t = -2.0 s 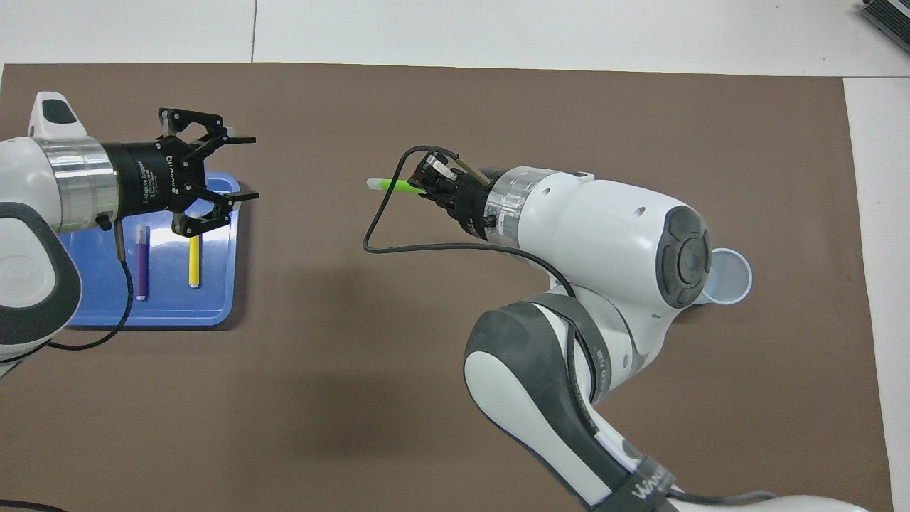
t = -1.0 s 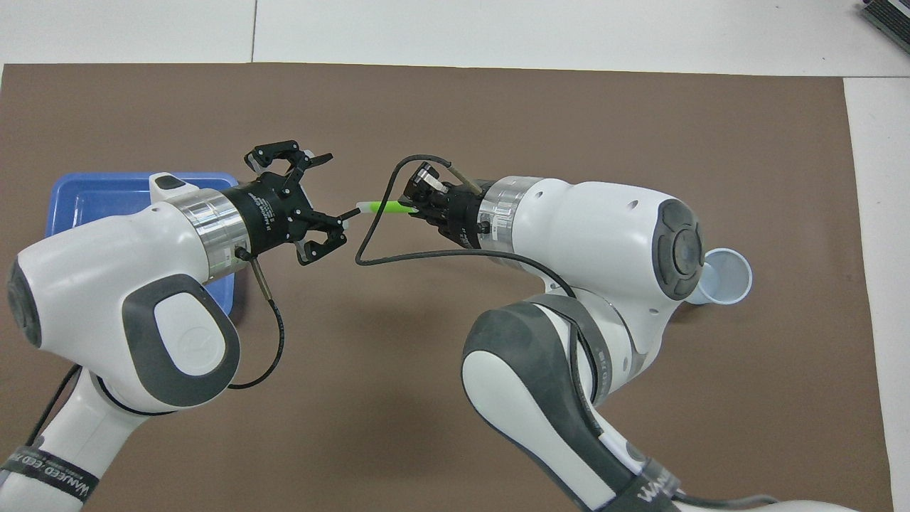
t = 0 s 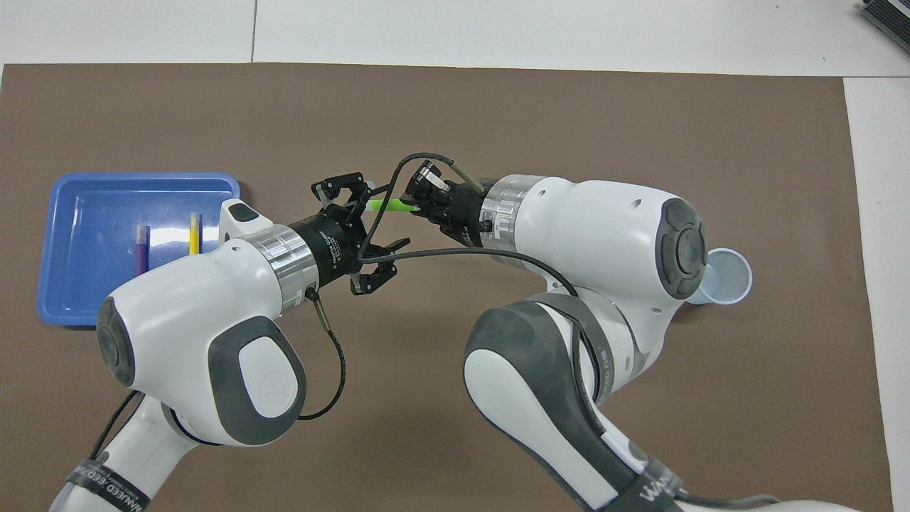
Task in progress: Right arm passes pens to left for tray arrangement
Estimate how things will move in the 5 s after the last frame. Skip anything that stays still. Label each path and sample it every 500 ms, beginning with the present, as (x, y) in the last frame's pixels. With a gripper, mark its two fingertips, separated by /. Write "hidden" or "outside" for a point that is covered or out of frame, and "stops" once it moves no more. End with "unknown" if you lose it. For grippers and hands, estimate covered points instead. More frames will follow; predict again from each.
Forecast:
green pen: (394, 206) (394, 206) (396, 211) (398, 212) (402, 221) (380, 226) (304, 231) (198, 235) (120, 248) (96, 256) (87, 252)
robot's left gripper: (385, 186)/(403, 236) (391, 193)/(404, 228) (393, 200)/(397, 212) (394, 200)/(399, 212) (407, 208)/(411, 220) (391, 216)/(392, 228) (307, 222)/(303, 233) (203, 231)/(196, 239) (125, 250)/(114, 253) (101, 257)/(90, 258) (89, 254)/(79, 254)
robot's right gripper: (415, 207)/(406, 198) (415, 207)/(406, 198) (416, 210)/(408, 201) (417, 210)/(409, 201) (467, 205)/(431, 162) (590, 228)/(534, 205) (702, 266)/(637, 260) (784, 274)/(714, 279) (812, 261)/(739, 264) (803, 254)/(731, 258) (795, 253)/(725, 257)

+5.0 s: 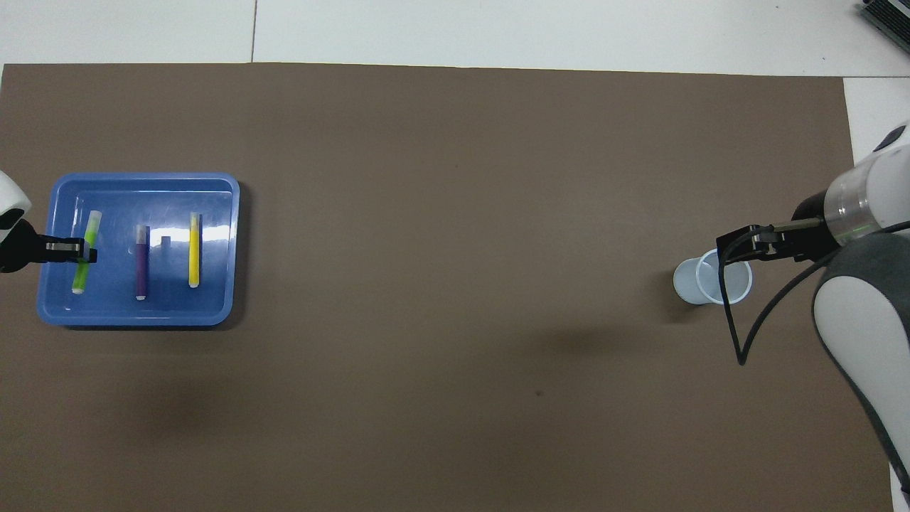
green pen: (87, 252) (87, 253) (91, 267) (96, 262) (80, 263) (68, 263) stops
robot's left gripper: (89, 254)/(79, 255) (89, 255)/(80, 256) (93, 270)/(83, 270) (103, 264)/(88, 265) (111, 252)/(61, 253) (100, 228)/(48, 229) (88, 189)/(32, 195) (93, 162)/(31, 170) (103, 150)/(35, 159) (95, 166)/(11, 170) (81, 199)/outside
robot's right gripper: (795, 254)/(724, 258) (799, 251)/(729, 253) (800, 248)/(729, 249) (801, 244)/(731, 245) stops

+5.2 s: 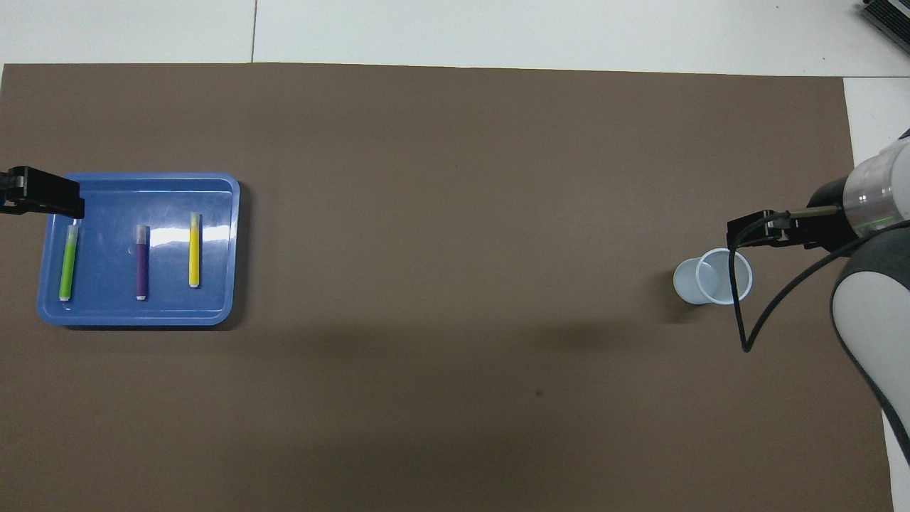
robot's left gripper: (73, 208)/outside (48, 221)/outside (68, 224)/outside (74, 231)/outside (74, 231)/outside (66, 231)/outside (65, 231)/outside (63, 231)/outside (72, 236)/outside (88, 243)/(6, 252) (85, 244)/(3, 252)

